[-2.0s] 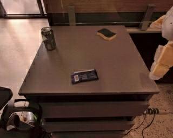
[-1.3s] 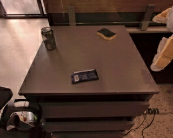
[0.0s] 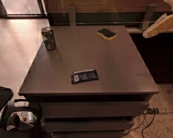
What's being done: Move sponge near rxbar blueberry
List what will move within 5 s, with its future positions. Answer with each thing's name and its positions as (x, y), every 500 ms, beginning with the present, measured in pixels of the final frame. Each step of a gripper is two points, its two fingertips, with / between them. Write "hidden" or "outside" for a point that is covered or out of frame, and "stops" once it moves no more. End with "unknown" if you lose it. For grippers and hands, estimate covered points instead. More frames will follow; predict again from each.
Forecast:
robot gripper: (145, 35)/(164, 0) (143, 35)/(162, 1) (137, 36)/(155, 7) (131, 39)/(148, 16) (124, 42)/(141, 22) (118, 43)/(135, 26) (114, 42)/(130, 27) (111, 43)/(125, 30) (110, 43)/(123, 32) (107, 43)/(120, 32) (103, 41)/(116, 31)

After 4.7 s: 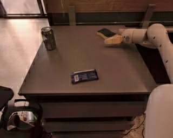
green and yellow sponge: (106, 34) (106, 34) (105, 34) (104, 34) (102, 33) (107, 32) (112, 31) (121, 31) (128, 35) (127, 43) (123, 49)
robot gripper: (105, 42)/(119, 31) (102, 41)/(115, 31) (101, 40)/(113, 32) (101, 39)/(111, 32) (101, 38)/(109, 32) (106, 37)/(114, 31) (111, 36)/(119, 30) (120, 36)/(128, 29) (127, 40)/(136, 32) (128, 49)/(134, 39) (125, 56)/(129, 45)

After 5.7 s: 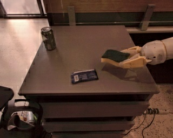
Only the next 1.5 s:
green and yellow sponge: (115, 58) (115, 63) (114, 68) (113, 72)
robot gripper: (120, 65)/(121, 52) (123, 69)/(121, 51) (126, 72)/(122, 49) (128, 75)/(122, 49)

